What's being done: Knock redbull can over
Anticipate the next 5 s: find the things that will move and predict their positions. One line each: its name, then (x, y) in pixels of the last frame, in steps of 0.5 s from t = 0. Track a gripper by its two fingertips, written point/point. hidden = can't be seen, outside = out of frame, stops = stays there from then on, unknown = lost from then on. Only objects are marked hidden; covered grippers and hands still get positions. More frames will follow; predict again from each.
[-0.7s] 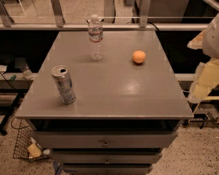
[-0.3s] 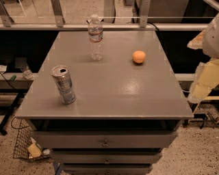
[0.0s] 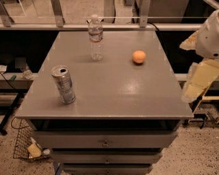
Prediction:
silver and blue redbull can: (64, 84) (64, 84) (64, 84) (64, 84) (64, 84) (64, 84) (64, 84) (64, 84) (61, 84) (53, 86) (45, 90)
robot gripper: (187, 100)/(181, 46) (158, 105)/(154, 56) (146, 106)/(145, 59) (135, 103)/(138, 58) (114, 98)/(119, 56) (97, 96)/(102, 56) (86, 98)/(91, 58) (76, 97)/(81, 61) (70, 88)/(72, 69) (68, 80)/(68, 76) (73, 80)/(74, 77)

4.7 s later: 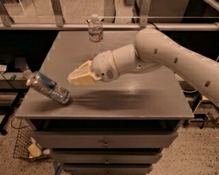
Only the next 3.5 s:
silver and blue redbull can: (48, 87) (44, 92) (40, 96) (37, 99) stops
robot gripper: (69, 80)/(69, 77) (76, 80)/(76, 77) (82, 79)/(82, 76) (87, 79)/(87, 76) (88, 78)/(88, 75) (93, 80)/(94, 72) (105, 85)/(108, 63) (117, 91)/(123, 54)

